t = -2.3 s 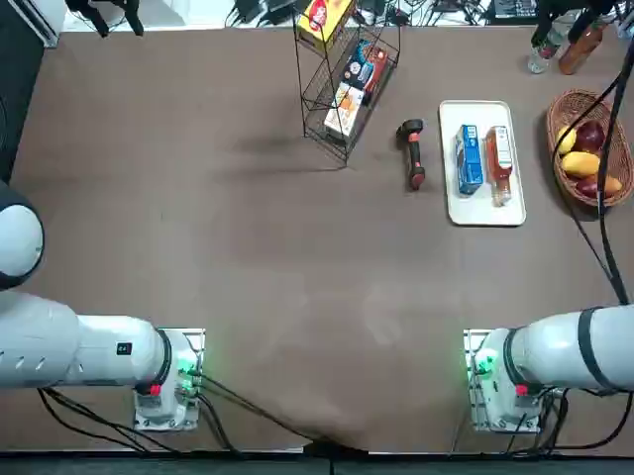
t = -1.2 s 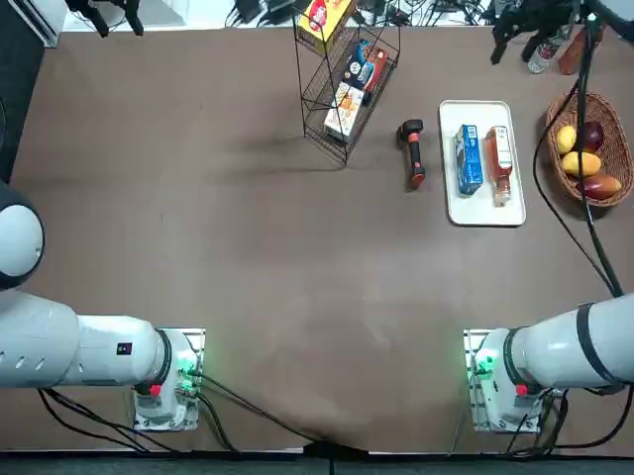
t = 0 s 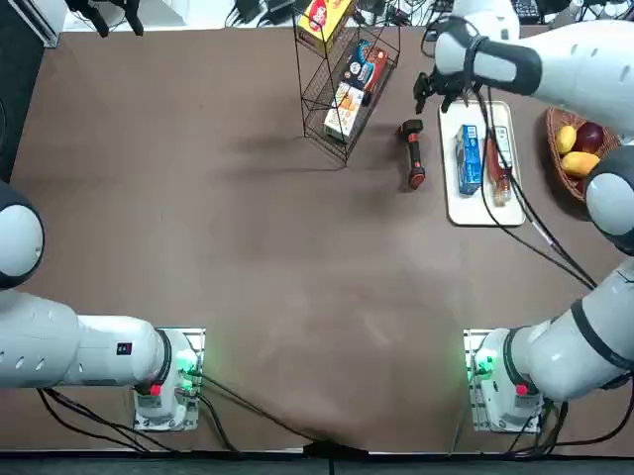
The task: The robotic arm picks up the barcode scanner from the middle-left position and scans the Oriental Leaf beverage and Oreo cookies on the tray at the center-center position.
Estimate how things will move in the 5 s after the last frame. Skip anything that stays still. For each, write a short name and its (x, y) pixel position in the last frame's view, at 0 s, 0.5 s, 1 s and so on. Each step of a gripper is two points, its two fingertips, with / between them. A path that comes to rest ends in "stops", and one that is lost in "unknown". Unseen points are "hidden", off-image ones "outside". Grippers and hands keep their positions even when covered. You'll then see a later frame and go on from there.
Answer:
black and red barcode scanner: (413, 152) (413, 152) (413, 152) (413, 152) (421, 144) (429, 136) (443, 128) (474, 121) (480, 126) (481, 129) (482, 132)
right gripper: (418, 112)/(444, 111) (413, 124)/(438, 123) (407, 136)/(431, 135) (402, 148)/(425, 147) (412, 141)/(431, 140) (422, 134)/(437, 133) (437, 126)/(449, 126) (467, 120)/(480, 119) (474, 124)/(487, 123) (475, 127)/(488, 126) (476, 130)/(489, 129)

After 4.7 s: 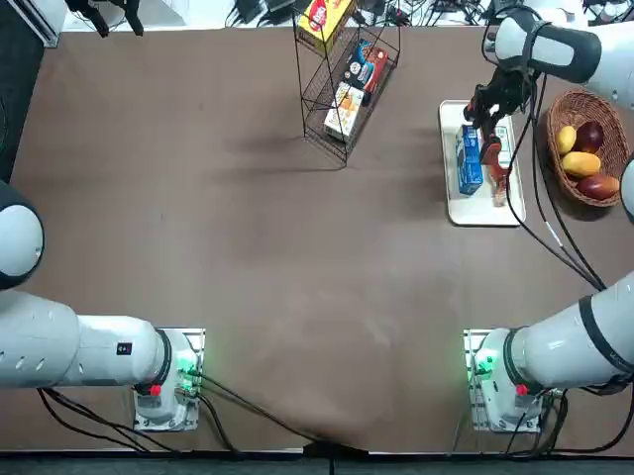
black and red barcode scanner: (482, 130) (481, 133) (481, 134) (484, 134) (484, 134) (483, 135) (483, 136) (484, 135) (496, 126) (510, 122) (518, 125)
right gripper: (477, 128)/(489, 127) (475, 131)/(488, 130) (475, 132)/(488, 131) (478, 132)/(491, 131) (478, 132)/(491, 131) (477, 134)/(490, 133) (477, 136)/(490, 134) (478, 134)/(491, 132) (490, 124)/(502, 122) (504, 121)/(517, 119) (513, 123)/(526, 121)

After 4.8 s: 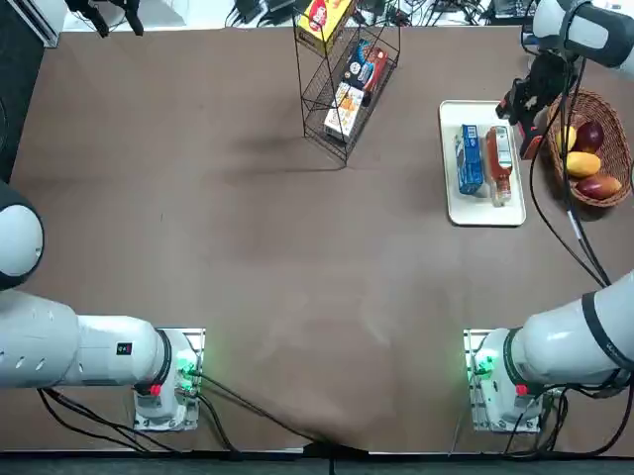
black and red barcode scanner: (518, 125) (519, 126) (520, 128) (520, 129) (521, 130) (522, 130) (515, 123) (502, 109) (481, 105) (461, 114) (447, 128)
right gripper: (513, 123)/(526, 121) (514, 125)/(527, 123) (515, 127)/(528, 125) (515, 128)/(528, 126) (516, 129)/(529, 127) (516, 130)/(529, 128) (509, 123)/(521, 120) (495, 109)/(508, 107) (474, 104)/(487, 103) (454, 114)/(467, 113) (441, 128)/(453, 128)

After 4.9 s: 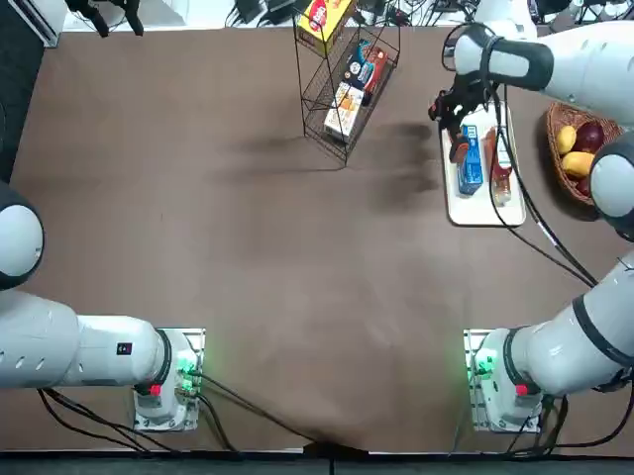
black and red barcode scanner: (448, 128) (443, 133) (437, 137) (429, 142) (427, 147) stops
right gripper: (442, 128)/(454, 127) (438, 133)/(450, 132) (432, 137)/(444, 136) (424, 141)/(436, 140) (422, 146)/(434, 145) (421, 148)/(434, 147) (419, 148)/(436, 147) (416, 142)/(441, 141) (421, 127)/(447, 126) (451, 88)/(479, 89) (475, 54)/(506, 53)

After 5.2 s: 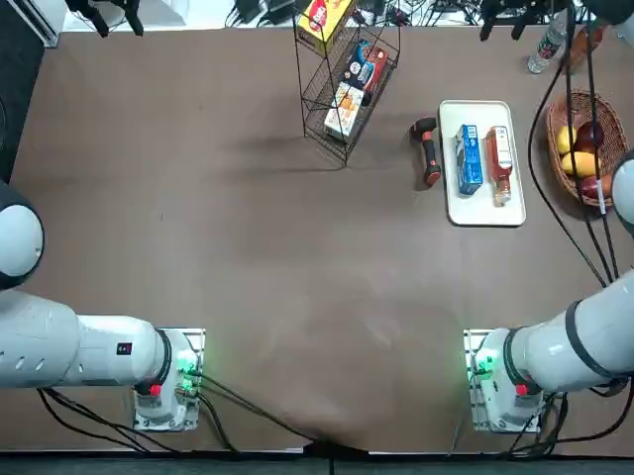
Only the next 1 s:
right gripper: (483, 40)/(515, 39) (504, 27)/(539, 26) (523, 28)/(559, 26)

